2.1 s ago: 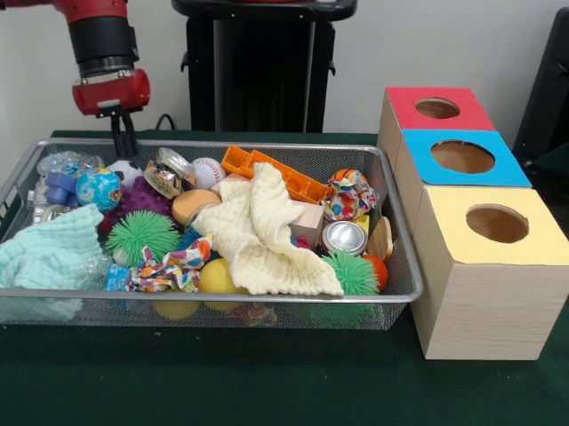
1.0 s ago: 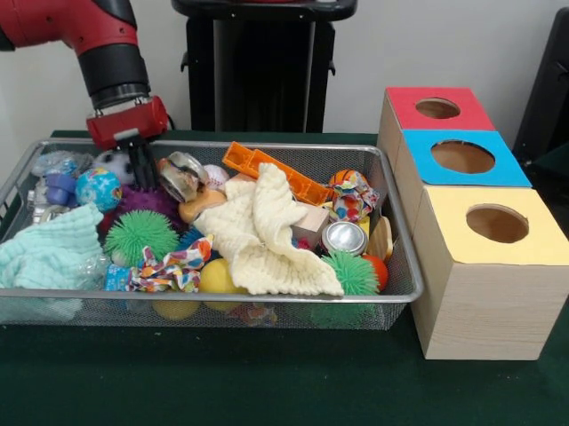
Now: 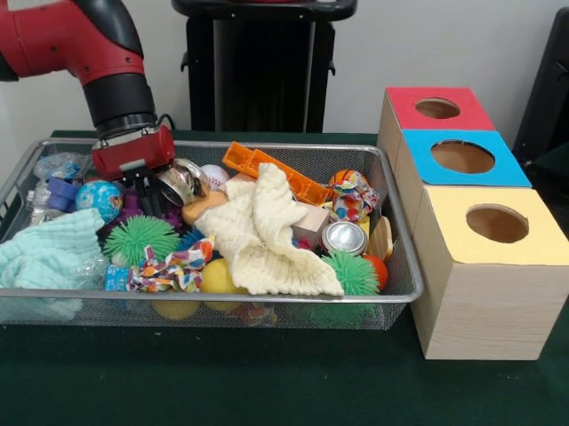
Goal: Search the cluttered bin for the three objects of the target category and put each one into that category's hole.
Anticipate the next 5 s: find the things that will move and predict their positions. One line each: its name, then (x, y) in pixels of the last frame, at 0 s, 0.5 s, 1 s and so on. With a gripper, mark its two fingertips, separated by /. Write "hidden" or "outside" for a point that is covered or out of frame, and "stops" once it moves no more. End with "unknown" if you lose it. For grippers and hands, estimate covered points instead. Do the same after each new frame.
crushed beige can: (184, 182) (181, 182) (183, 174) (188, 177) (188, 177) (188, 177) (194, 178) (194, 178) (199, 180) (204, 179) (223, 177)
purple spiky ball: (145, 214) (144, 214) (151, 201) (149, 201) (149, 201) (149, 201) (153, 201) (156, 199) (162, 196) (165, 190) (173, 184)
blue globe ball: (99, 201) (97, 199) (98, 199) (98, 199) (98, 199) (98, 204) (103, 209) (122, 214) (136, 201) (125, 209) (125, 209)
small soccer ball: (123, 179) (123, 179) (131, 179) (131, 179) (131, 179) (131, 179) (137, 183) (140, 182) hidden (133, 181) (136, 180)
green spiky ball: (142, 242) (141, 242) (142, 240) (142, 240) (142, 240) (142, 240) (143, 240) (157, 239) (161, 237) stops
crushed clear plastic bottle: (66, 168) (66, 168) (66, 168) (66, 168) (76, 169) (86, 164) (98, 172) (96, 184) (91, 185) stops
gripper: (154, 222)/(154, 222) (154, 222)/(154, 222) (137, 210)/(137, 210) (78, 182)/(78, 182) (54, 170)/(54, 170) (71, 186)/(71, 186) (97, 219)/(97, 219) (115, 239)/(115, 239) (144, 232)/(144, 232) (153, 215)/(153, 215) (170, 183)/(170, 183)

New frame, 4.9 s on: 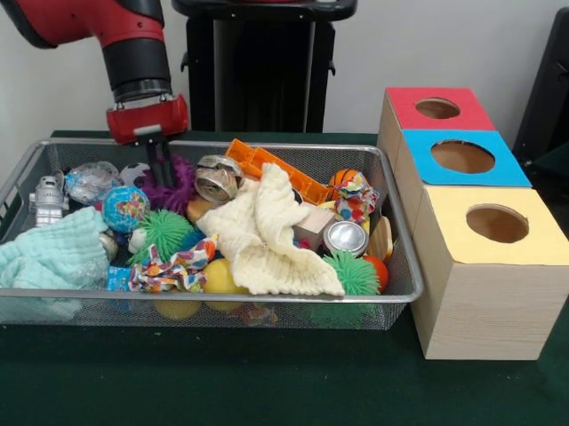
crushed beige can: (219, 178) (242, 172) (221, 175) (210, 176) (208, 176) (208, 176) (210, 176) (210, 176) (209, 176) (203, 178) (198, 179)
purple spiky ball: (170, 185) (186, 183) (159, 193) (159, 193) (159, 193) (159, 193) (159, 193) (159, 193) (159, 193) (155, 193) (152, 193)
gripper: (166, 186)/(166, 186) (229, 153)/(229, 153) (263, 128)/(263, 128) (285, 130)/(285, 130) (310, 139)/(310, 139) (313, 147)/(313, 147) (307, 159)/(307, 159) (302, 172)/(302, 172) (302, 186)/(302, 186) (305, 200)/(305, 200) (309, 203)/(309, 203)

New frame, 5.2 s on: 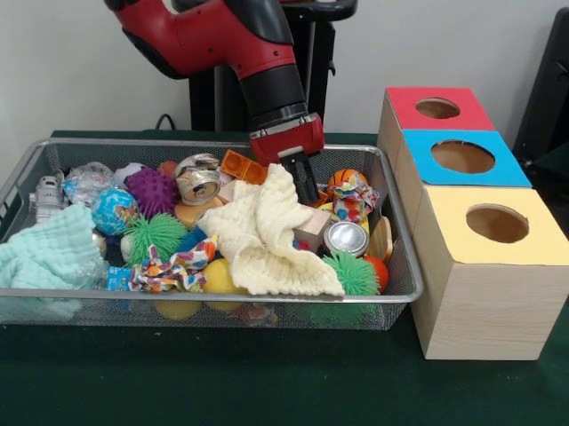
pale yellow cloth: (267, 237) (264, 236) (262, 235) (260, 232) (258, 230) (257, 230) (251, 229) (248, 227) (251, 230) (256, 236) (262, 238)
crushed beige can: (197, 179) (187, 182) (183, 183) (181, 184) (180, 185) (180, 183) (178, 178) stops
purple spiky ball: (151, 193) (142, 191) (138, 190) stops
blue globe ball: (114, 211) (104, 211) (101, 210) (99, 209) (98, 209) (101, 211) stops
long orange toy brick: (274, 179) (257, 177) stops
green spiky ball: (155, 240) (147, 240) stops
gripper: (308, 202)/(308, 202) (293, 199)/(293, 199) (266, 194)/(266, 194) (251, 190)/(251, 190) (244, 190)/(244, 190) (227, 189)/(227, 189) (193, 195)/(193, 195) (184, 197)/(184, 197) (187, 197)/(187, 197) (165, 204)/(165, 204) (132, 201)/(132, 201)

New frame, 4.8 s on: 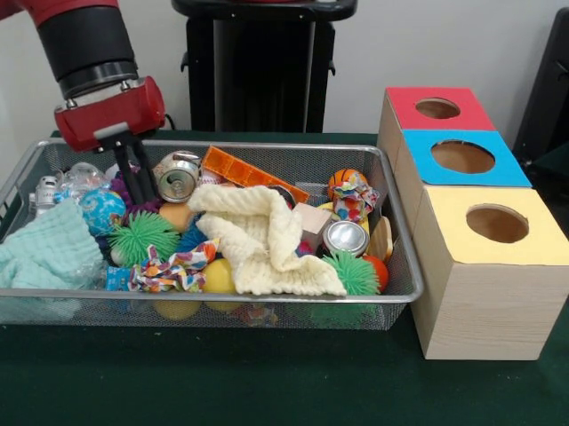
pale yellow cloth: (260, 241) (265, 234) (265, 234) (265, 234) (265, 235) (263, 237) (251, 237) (207, 236) (207, 235) (209, 235) (216, 232)
gripper: (143, 204)/(143, 204) (117, 197)/(117, 197) (195, 204)/(195, 204) (312, 230)/(312, 230) (311, 246)/(311, 246) (299, 260)/(299, 260) (273, 257)/(273, 257) (167, 228)/(167, 228) (132, 214)/(132, 214) (172, 227)/(172, 227) (216, 220)/(216, 220)

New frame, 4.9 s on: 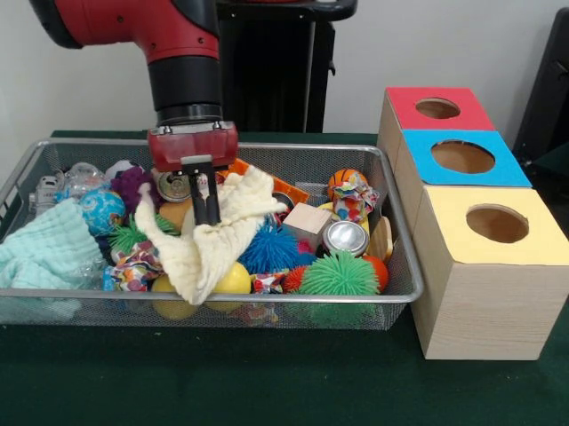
pale yellow cloth: (210, 233) (239, 229) (255, 227) (254, 225) (252, 224) (246, 221) (236, 215) (230, 214) (227, 214) (232, 216) (234, 217)
crushed beige can: (175, 177) (176, 175) (177, 174) (177, 174) (176, 176) (178, 176) (164, 174) (157, 168) (154, 166) (140, 166) (124, 164)
purple spiky ball: (135, 191) (135, 191) (135, 191) (135, 191) (135, 191) (134, 191) (129, 192) (127, 193) (127, 193) (128, 199) (127, 201)
long orange toy brick: (255, 178) (264, 174) (270, 171) (270, 170) (268, 170) (251, 159) (242, 151) (249, 163) stops
gripper: (205, 225)/(205, 225) (262, 224)/(262, 224) (286, 241)/(286, 241) (284, 238)/(284, 238) (279, 232)/(279, 232) (269, 223)/(269, 223) (232, 213)/(232, 213) (215, 205)/(215, 205) (210, 204)/(210, 204) (191, 200)/(191, 200) (147, 196)/(147, 196)

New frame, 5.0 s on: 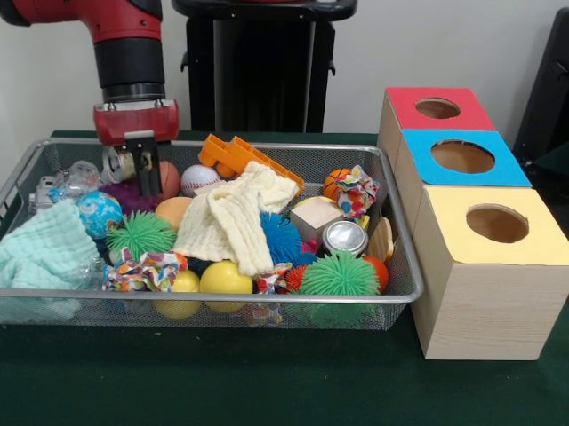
crushed beige can: (124, 164) (155, 159) stops
gripper: (146, 196)/(146, 196) (139, 201)/(139, 201) (152, 223)/(152, 223) (151, 231)/(151, 231) (139, 251)/(139, 251) (121, 258)/(121, 258) (94, 240)/(94, 240) (72, 238)/(72, 238) (56, 245)/(56, 245) (27, 264)/(27, 264) (39, 298)/(39, 298)

